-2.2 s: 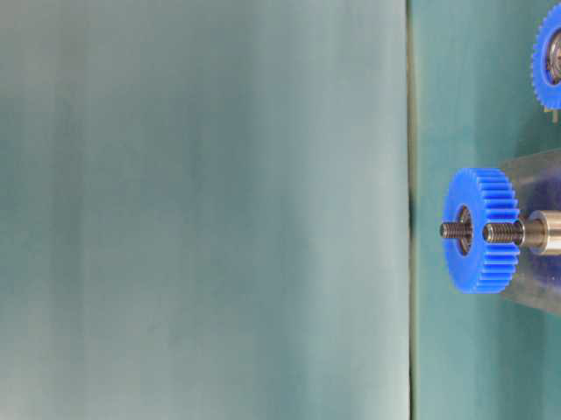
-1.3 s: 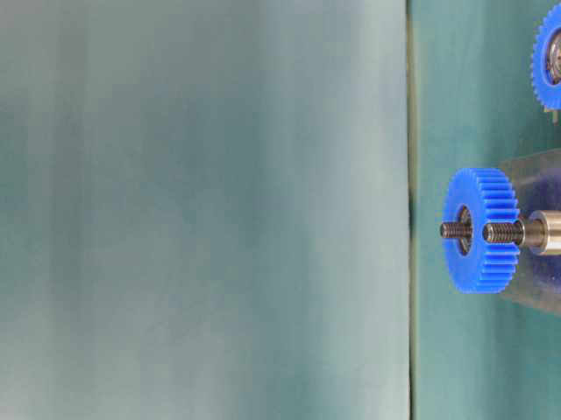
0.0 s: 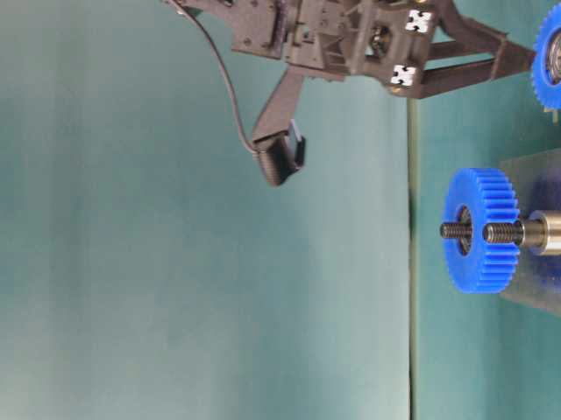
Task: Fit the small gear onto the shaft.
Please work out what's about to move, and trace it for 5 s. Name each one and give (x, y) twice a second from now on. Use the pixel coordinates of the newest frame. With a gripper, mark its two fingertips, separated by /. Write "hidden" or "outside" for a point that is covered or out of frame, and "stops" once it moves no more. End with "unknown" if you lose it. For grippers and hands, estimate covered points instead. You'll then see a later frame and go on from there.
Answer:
small blue gear: (558, 56) (558, 56) (558, 56) (508, 80) (467, 183) (472, 219) (485, 236) (494, 234) (508, 234) stops
robot's right gripper: (529, 60)/(496, 40) outside/(530, 34) outside/(547, 43) (505, 66)/(493, 56) (438, 181)/(431, 168) (467, 229)/(457, 212) (470, 221)/(460, 204) (477, 216)/(454, 188) (412, 257)/(407, 245) (462, 253)/(462, 253) (459, 185)/(459, 184)

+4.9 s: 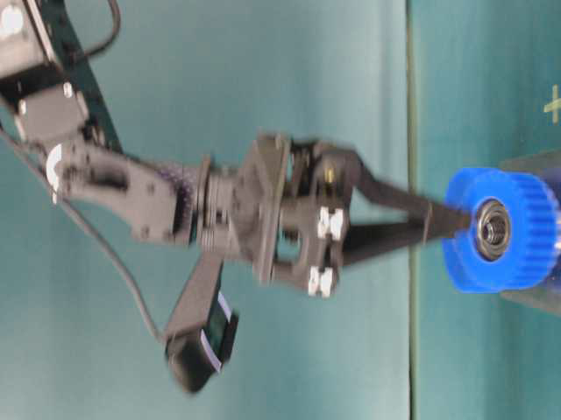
small blue gear: (508, 232) (508, 233) (506, 232) (511, 232) (518, 232) (526, 233) (528, 233) stops
robot's right gripper: (455, 209)/(455, 208) (461, 156)/(460, 156) (447, 244)/(447, 244) (475, 184)/(475, 184) (414, 163)/(413, 163) (448, 246)/(448, 245) (482, 172)/(482, 172) (448, 184)/(448, 184) (479, 220)/(478, 220) (518, 77)/(518, 77) (384, 97)/(383, 97)

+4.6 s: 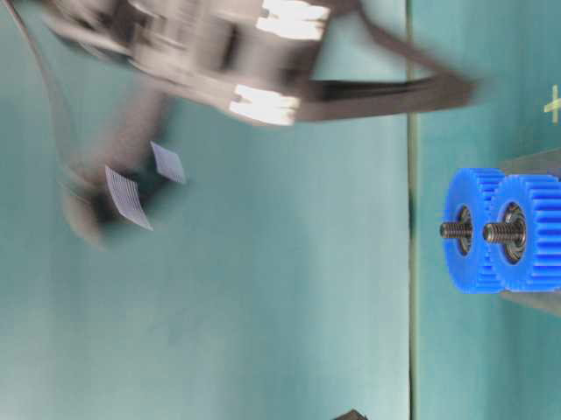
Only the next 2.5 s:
robot's right gripper: (464, 85)/(464, 85) (395, 81)/(395, 81) (383, 93)/(383, 93) (352, 71)/(352, 71) (359, 65)/(359, 65) (364, 62)/(364, 62)

